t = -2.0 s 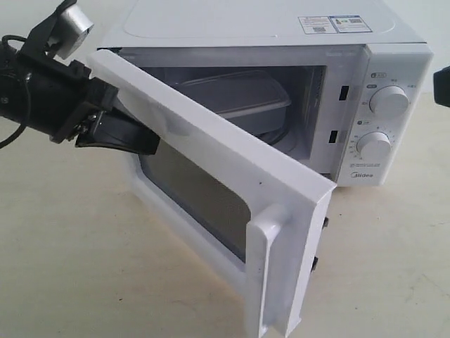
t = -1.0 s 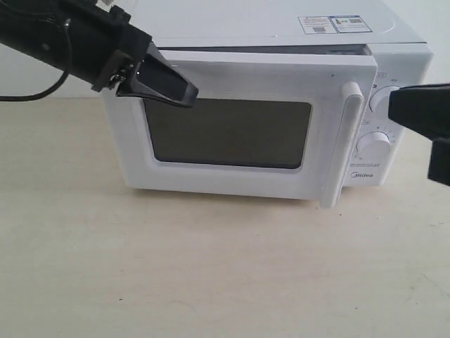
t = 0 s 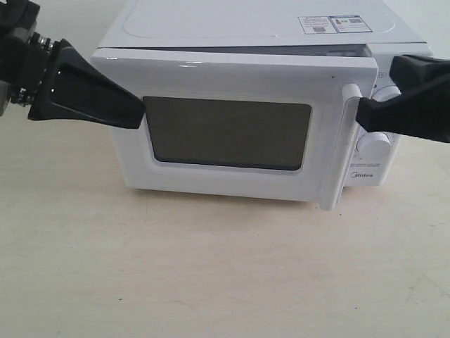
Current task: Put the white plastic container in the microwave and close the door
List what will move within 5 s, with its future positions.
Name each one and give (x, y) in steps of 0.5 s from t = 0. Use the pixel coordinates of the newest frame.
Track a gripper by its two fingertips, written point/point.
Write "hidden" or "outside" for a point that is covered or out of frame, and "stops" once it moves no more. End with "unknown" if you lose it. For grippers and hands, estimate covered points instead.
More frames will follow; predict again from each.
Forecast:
robot's left gripper: (149, 116)/(150, 117) (150, 127)/(152, 128) (151, 126)/(153, 126) (152, 125)/(153, 125) (153, 122)/(155, 122) (153, 122)/(155, 122) (153, 120)/(155, 121) (153, 120)/(155, 120) (153, 120)/(155, 120) (133, 134)/(134, 135) (43, 210)/(43, 213)
robot's right gripper: (400, 63)/(400, 63) (395, 82)/(395, 82) (378, 83)/(378, 83) (361, 74)/(361, 74) (357, 77)/(357, 77) (347, 53)/(347, 53) (352, 56)/(352, 56) (347, 61)/(347, 61) (344, 42)/(344, 42) (419, 4)/(419, 4) outside

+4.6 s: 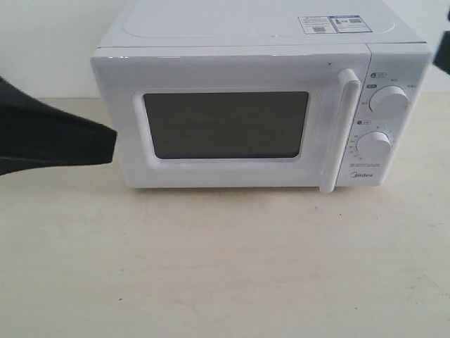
robot's left gripper: (117, 147)/(119, 148) (42, 211)/(42, 214) outside outside outside outside outside outside stops

